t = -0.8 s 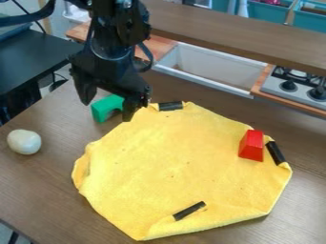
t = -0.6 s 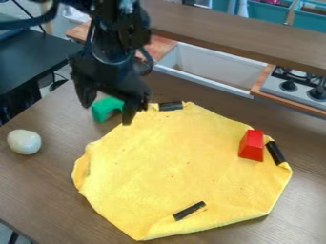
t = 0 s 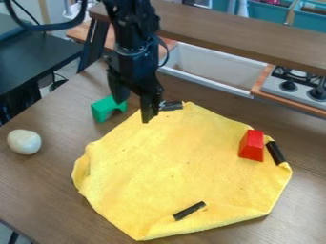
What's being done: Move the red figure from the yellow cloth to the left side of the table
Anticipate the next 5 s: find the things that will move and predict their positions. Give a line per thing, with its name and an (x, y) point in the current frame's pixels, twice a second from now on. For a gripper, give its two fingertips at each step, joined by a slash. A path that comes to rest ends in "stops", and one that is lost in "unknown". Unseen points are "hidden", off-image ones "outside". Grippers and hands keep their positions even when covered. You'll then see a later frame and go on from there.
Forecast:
red trapezoid block: (252, 146) (252, 146) (252, 146) (252, 146) (252, 146) (252, 145) (253, 145) (253, 143) (252, 142) (248, 157) (244, 172)
black robot gripper: (119, 103)/(146, 122) (152, 94)/(166, 118) (180, 102)/(190, 126) (208, 109)/(214, 133) (236, 116)/(237, 141) (244, 119)/(247, 143) (252, 122)/(257, 145) (254, 129)/(260, 152) (254, 137)/(259, 153) (250, 150)/(252, 167) (245, 164)/(246, 182)

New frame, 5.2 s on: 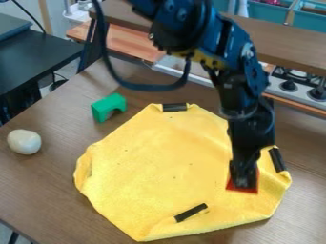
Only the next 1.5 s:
red trapezoid block: (243, 178) (233, 227) hidden hidden
black robot gripper: (243, 169)/(243, 187) (232, 220)/(231, 235) outside outside

